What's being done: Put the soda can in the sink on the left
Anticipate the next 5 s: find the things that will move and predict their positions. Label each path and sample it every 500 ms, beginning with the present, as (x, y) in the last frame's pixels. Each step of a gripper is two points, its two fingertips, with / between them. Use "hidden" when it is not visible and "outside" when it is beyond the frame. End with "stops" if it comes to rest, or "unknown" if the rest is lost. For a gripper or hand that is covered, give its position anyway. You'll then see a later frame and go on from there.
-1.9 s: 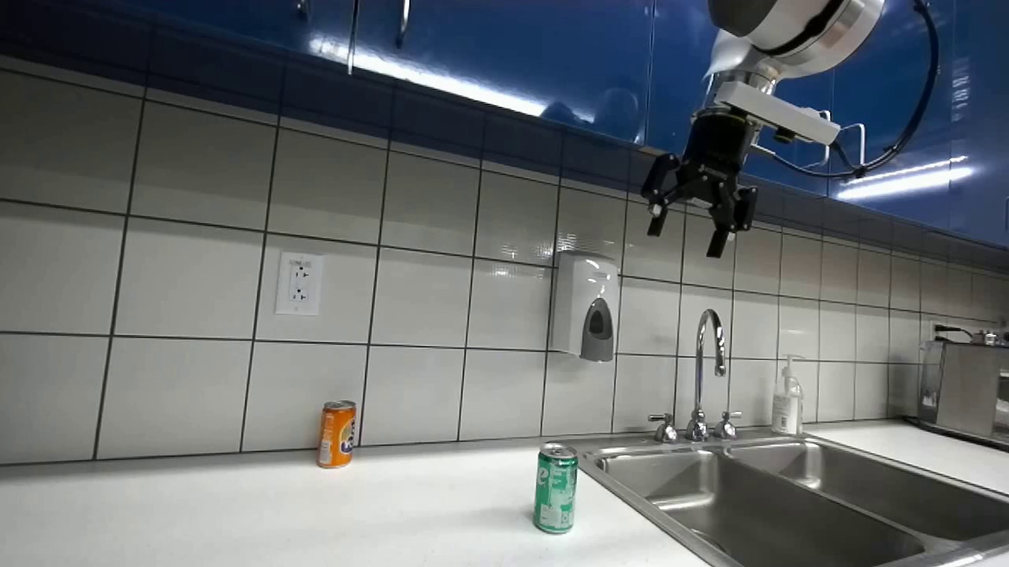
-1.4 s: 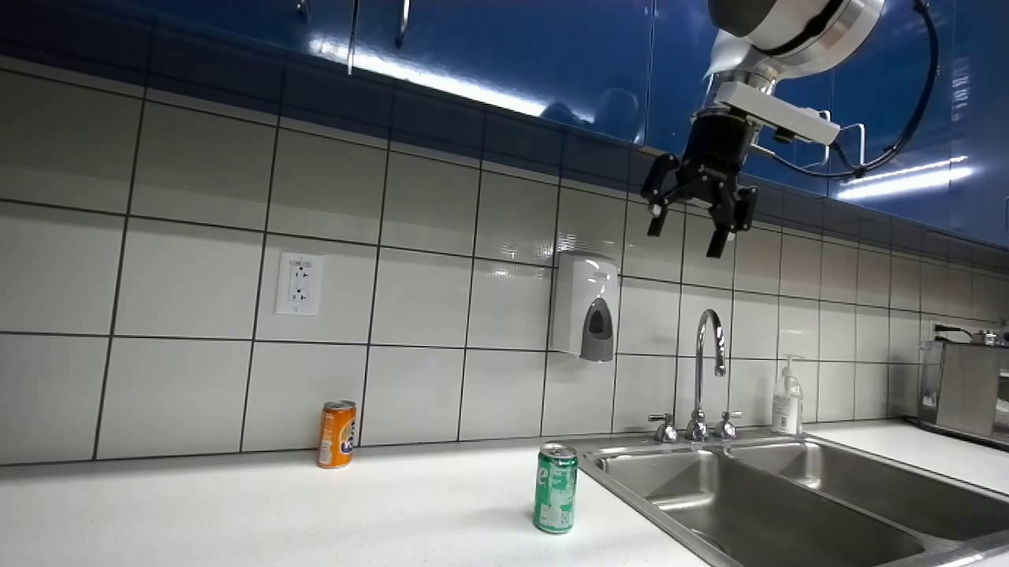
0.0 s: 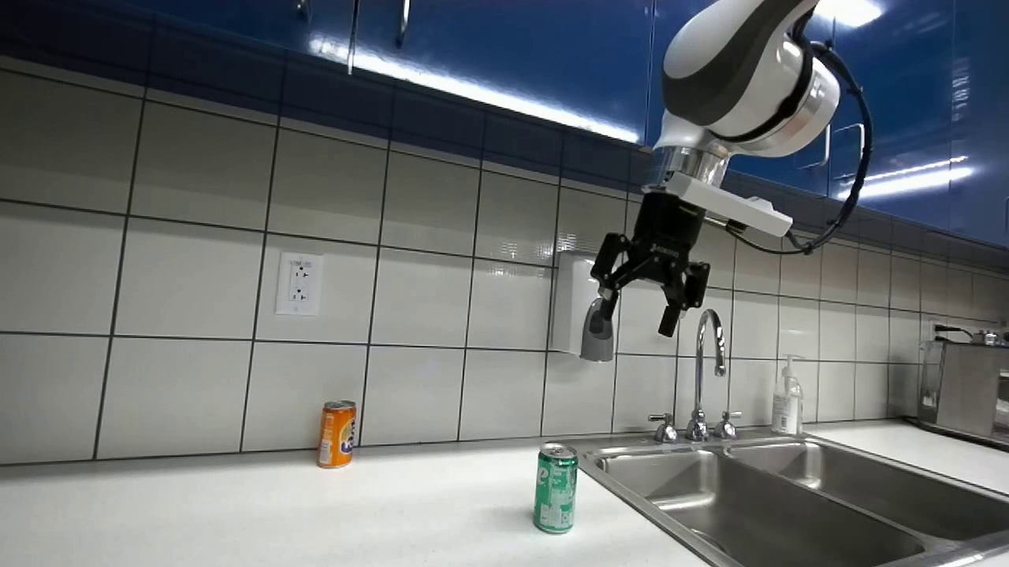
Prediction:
green soda can: (555, 488) (555, 488) (555, 488) (555, 488) (555, 488) (555, 488) (555, 488) (555, 488) (554, 488) (552, 474) (551, 455)
gripper: (661, 333)/(607, 320) (645, 367)/(592, 357) (634, 399)/(580, 392) (626, 425)/(573, 423) (610, 438)/(559, 439) (597, 449)/(547, 451) (588, 460)/(539, 463) (584, 468)/(536, 472) (575, 475)/(543, 478) (575, 474)/(543, 477) (571, 451)/(540, 452)

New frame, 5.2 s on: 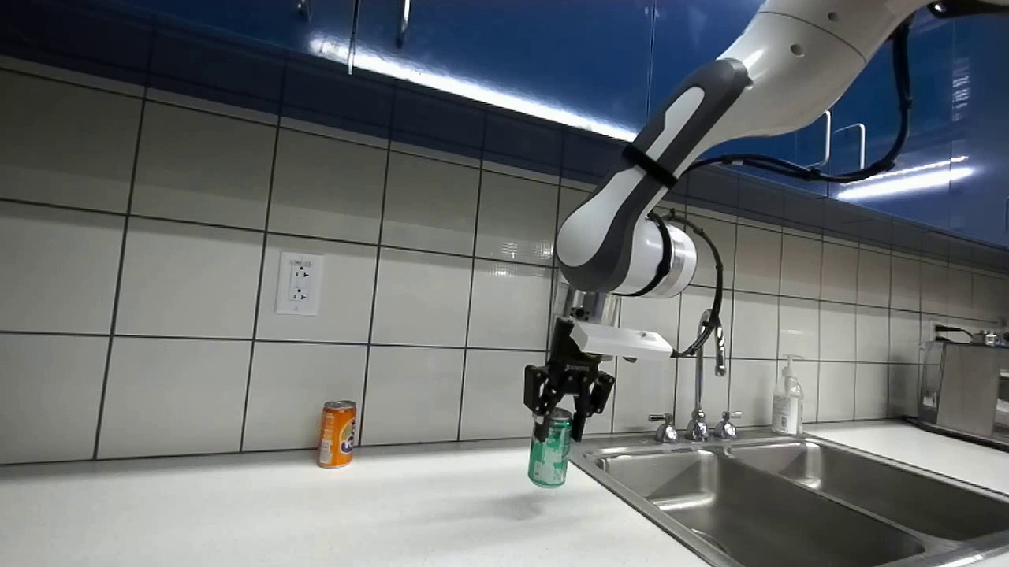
green soda can: (550, 447) (573, 424) (613, 413) (658, 411) (697, 413) (722, 425) (740, 447) (754, 474) (770, 503) (782, 530) (791, 554)
gripper: (572, 437)/(541, 438) (595, 414)/(565, 414) (636, 403)/(606, 402) (678, 403)/(648, 401) (720, 404)/(690, 403) (745, 415)/(714, 414) (762, 436)/(733, 435) (775, 463)/(745, 463) (789, 491)/(759, 493) (803, 515)/(773, 517) (809, 541)/(780, 544)

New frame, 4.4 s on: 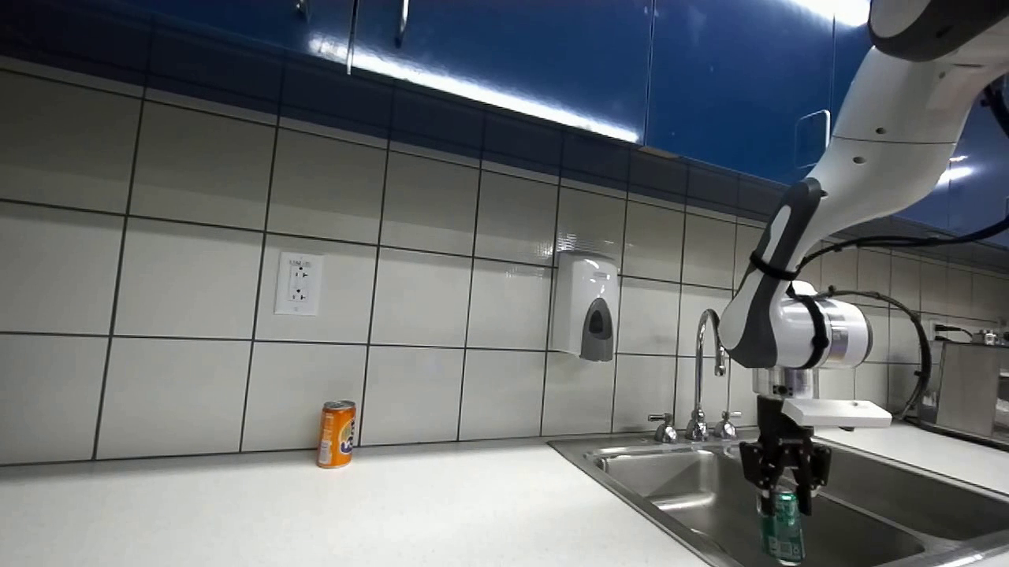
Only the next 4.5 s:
green soda can: (780, 524) (789, 551) (796, 560) stops
gripper: (801, 511)/(771, 513) (808, 534)/(779, 537) (816, 564)/(787, 565) outside (822, 563)/(783, 565) (817, 547)/(774, 552) (785, 507)/(746, 512) (748, 462)/(712, 468) (732, 445)/(693, 451) (744, 441)/(702, 446)

